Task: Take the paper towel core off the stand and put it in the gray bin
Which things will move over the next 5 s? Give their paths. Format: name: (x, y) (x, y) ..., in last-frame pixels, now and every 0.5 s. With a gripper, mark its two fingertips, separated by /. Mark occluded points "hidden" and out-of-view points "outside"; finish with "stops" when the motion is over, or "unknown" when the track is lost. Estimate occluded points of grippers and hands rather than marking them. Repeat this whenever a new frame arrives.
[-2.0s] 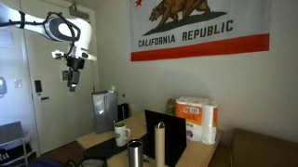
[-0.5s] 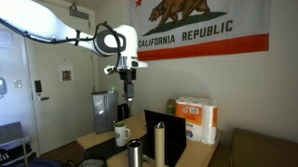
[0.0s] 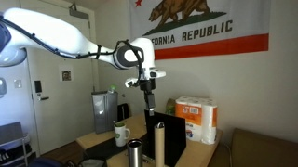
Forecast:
cardboard paper towel core: (160, 151) (160, 151) (160, 151) (160, 151) (160, 151) (160, 152) (160, 151) (159, 149) (159, 148) (157, 140) (154, 124)
gripper: (152, 115)/(149, 109) (160, 120)/(155, 113) (159, 122)/(155, 115) (159, 125)/(154, 118) (158, 128)/(154, 121) (157, 130)/(153, 123) (157, 130)/(154, 125) (157, 128)/(156, 127) (157, 127)/(156, 126) (155, 118)/(154, 117) (151, 100)/(151, 100)

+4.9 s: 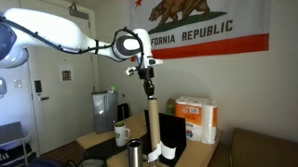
cardboard paper towel core: (155, 126) (146, 108) (138, 90) (130, 76) (120, 70) (109, 66) (98, 70) (94, 80) (90, 89) (80, 87) (87, 81)
gripper: (152, 103)/(151, 103) (146, 85)/(145, 85) (136, 67)/(135, 67) (124, 55)/(124, 55) (121, 54)/(121, 54) (108, 53)/(107, 53) (99, 58)/(99, 57) (96, 68)/(95, 67) (91, 76)/(91, 76) (82, 74)/(81, 73) (88, 68)/(87, 68)

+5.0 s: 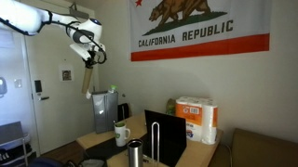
cardboard paper towel core: (87, 81) (92, 77) (97, 79) (100, 83) (99, 88) (99, 91) stops
gripper: (88, 68)/(87, 68) (91, 65)/(91, 64) (96, 67)/(96, 66) (99, 71)/(98, 71) (99, 76)/(99, 76) (97, 80)/(97, 80) (98, 80)/(98, 80) (100, 81)/(100, 81) (101, 82)/(101, 81) (103, 85)/(98, 83) (105, 84)/(96, 80)

